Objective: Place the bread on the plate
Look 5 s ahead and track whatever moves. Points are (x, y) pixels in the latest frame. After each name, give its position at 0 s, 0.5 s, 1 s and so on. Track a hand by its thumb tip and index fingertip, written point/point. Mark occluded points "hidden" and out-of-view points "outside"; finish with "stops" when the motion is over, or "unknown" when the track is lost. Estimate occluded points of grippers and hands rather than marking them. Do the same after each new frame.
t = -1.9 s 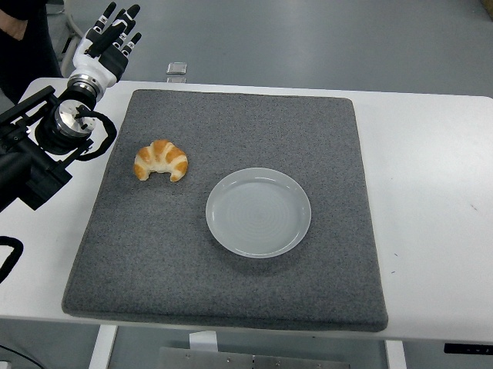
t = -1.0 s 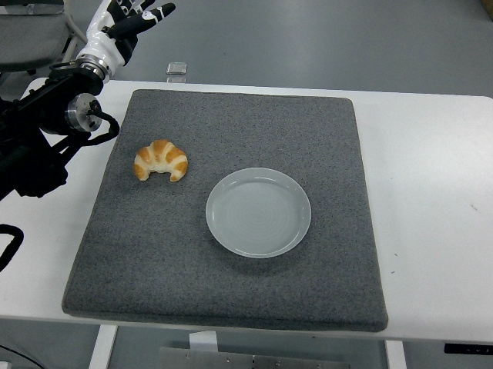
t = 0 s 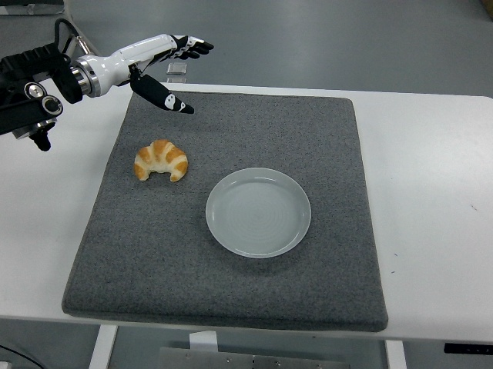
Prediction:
croissant: (161, 159) (161, 159) (161, 159) (161, 159) (161, 159) (161, 159) (161, 159) (160, 155) (167, 148) (168, 82) (170, 14)
black and white robot hand: (193, 111)/(213, 47) (165, 152)/(198, 99) (159, 161)/(186, 108) (155, 175)/(183, 125) (156, 178)/(183, 129) (164, 178)/(187, 136) (165, 177)/(187, 142) (165, 168)/(181, 147) (170, 160)/(187, 141) (173, 96)/(190, 73) (178, 18)/(195, 12)

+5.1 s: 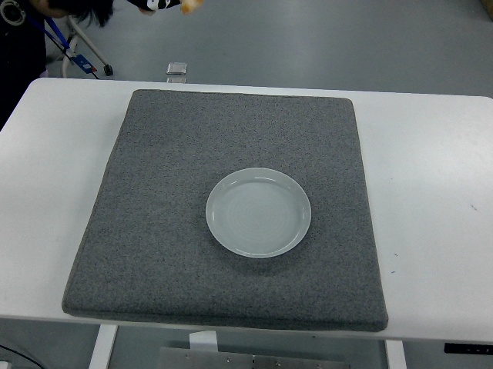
croissant: (171, 0) (232, 3) (314, 65) (305, 153) (284, 186) (272, 208) (265, 217) (262, 217) stops
black and white robot hand: (179, 2)/(196, 0) (237, 20)/(265, 1) (308, 83)/(350, 59) (300, 166)/(336, 156) (279, 197)/(310, 189) (267, 218)/(296, 212) (260, 226)/(289, 221) (256, 228)/(292, 217) (252, 228)/(306, 205) (266, 210)/(322, 173) (270, 114)/(294, 50)

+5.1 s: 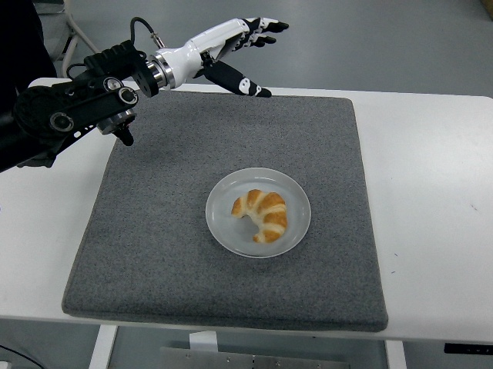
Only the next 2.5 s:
black and white robot hand: (270, 95)/(287, 26) (231, 32)/(218, 0) (189, 12)/(163, 0) (161, 15)/(136, 4) (154, 22)/(129, 14) (160, 29)/(136, 21)

